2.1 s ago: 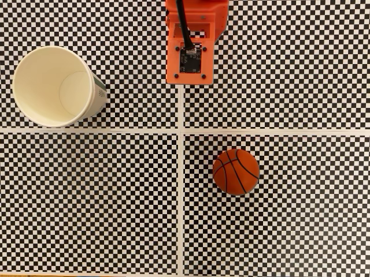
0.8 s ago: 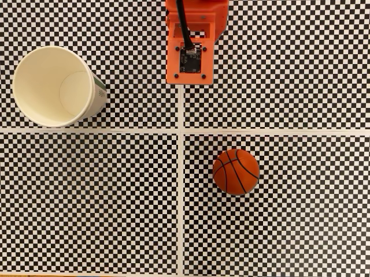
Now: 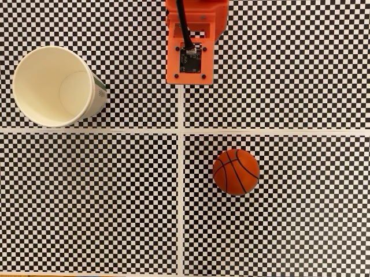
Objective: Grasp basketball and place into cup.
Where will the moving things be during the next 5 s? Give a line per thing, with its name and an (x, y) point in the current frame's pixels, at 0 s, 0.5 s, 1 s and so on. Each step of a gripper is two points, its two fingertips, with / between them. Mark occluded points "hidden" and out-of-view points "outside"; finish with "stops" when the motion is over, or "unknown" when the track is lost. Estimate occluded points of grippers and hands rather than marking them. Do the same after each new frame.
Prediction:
orange robot gripper: (190, 62)/(194, 62) (180, 69)/(185, 70) (166, 92)/(182, 94) (147, 118)/(194, 123) (162, 159)/(246, 164) (169, 142)/(260, 148) (167, 145)/(256, 148) (173, 168)/(267, 165) (181, 173)/(269, 170) (185, 175)/(268, 173) (183, 172)/(264, 172)

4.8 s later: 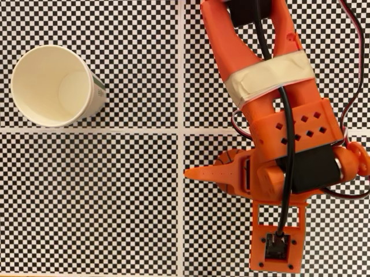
small orange basketball: (236, 172) (236, 172) (236, 172) (235, 172) (235, 172) (200, 166) (136, 132) (61, 83) (34, 68) (37, 75) (37, 77)
orange robot gripper: (185, 173)/(267, 172) (179, 171)/(259, 173) (192, 170)/(258, 174) (204, 169)/(256, 174) (217, 167)/(255, 175) (179, 158)/(222, 170) (112, 123)/(159, 144) (37, 74)/(81, 102) (12, 59)/(53, 89) (16, 66)/(56, 97) (16, 69)/(57, 101)

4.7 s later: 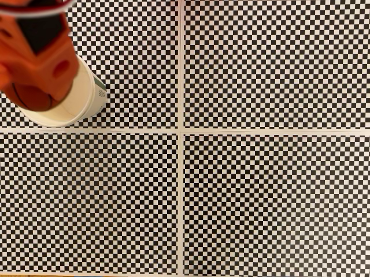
small orange basketball: (38, 77) (36, 77) (34, 77) hidden hidden hidden (71, 98) stops
white paper cup: (60, 87) (60, 87) (59, 87) (59, 90) (58, 93) stops
orange robot gripper: (17, 69)/(58, 100) (15, 69)/(56, 101) (18, 70)/(62, 102) (38, 73)/(103, 102) (57, 76)/(143, 102) (84, 61)/(182, 82) (120, 20)/(218, 33) (127, 29)/(219, 42) (113, 68)/(204, 86) (128, 107)/(205, 122) (175, 111)/(199, 111)

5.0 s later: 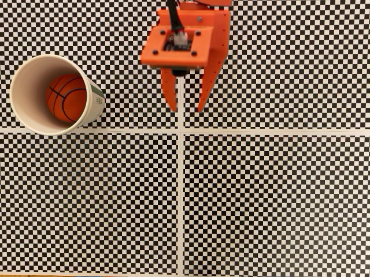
orange robot gripper: (175, 111)/(199, 111) (180, 88)/(192, 88) (182, 69)/(187, 70) (179, 64)/(184, 64) (177, 63)/(182, 63) (181, 63)/(186, 63) (185, 63)/(190, 63) stops

